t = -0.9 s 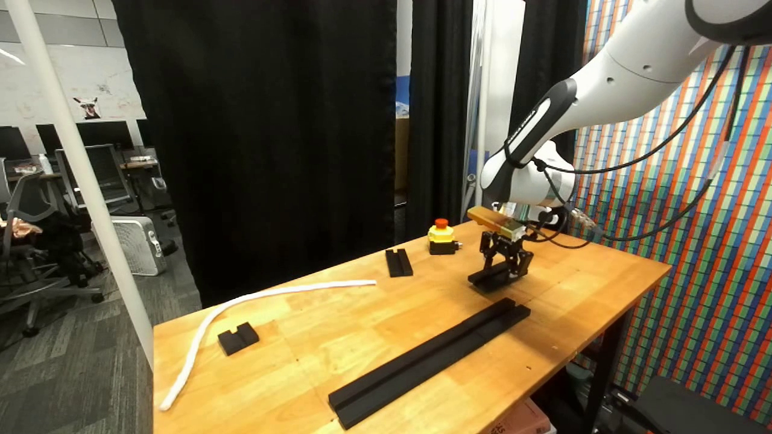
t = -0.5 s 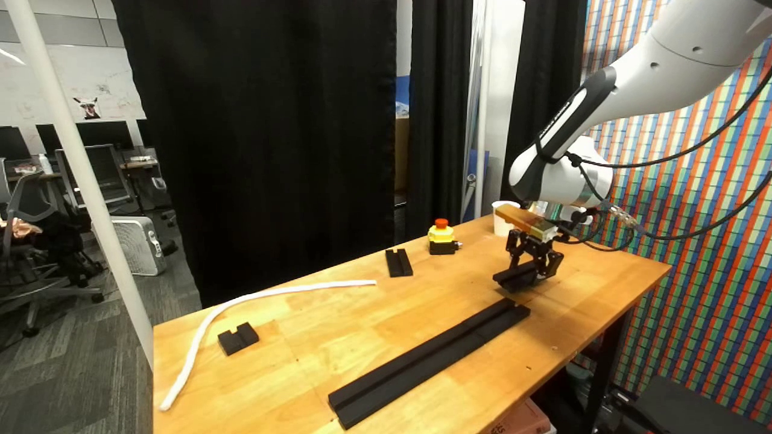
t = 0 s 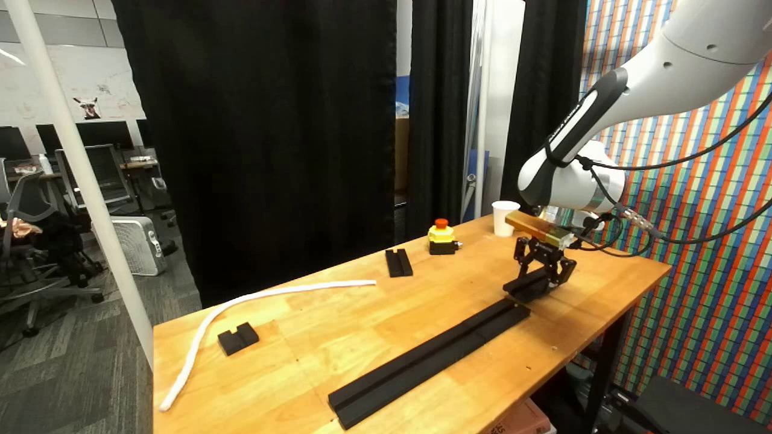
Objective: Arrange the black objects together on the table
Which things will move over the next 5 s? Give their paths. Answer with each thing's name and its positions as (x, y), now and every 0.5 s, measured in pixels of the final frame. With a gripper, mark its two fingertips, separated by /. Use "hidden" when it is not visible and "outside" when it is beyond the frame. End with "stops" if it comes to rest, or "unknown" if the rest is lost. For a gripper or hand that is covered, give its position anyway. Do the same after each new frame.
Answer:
gripper: (545, 293)/(523, 280) (551, 300)/(527, 288) (548, 301)/(523, 290) (542, 303)/(517, 291) (538, 304)/(514, 292) (535, 304)/(511, 293) (537, 306)/(507, 291) (524, 290)/(490, 276) (536, 257)/(492, 247) (583, 242)/(534, 239) (672, 224)/(627, 223)

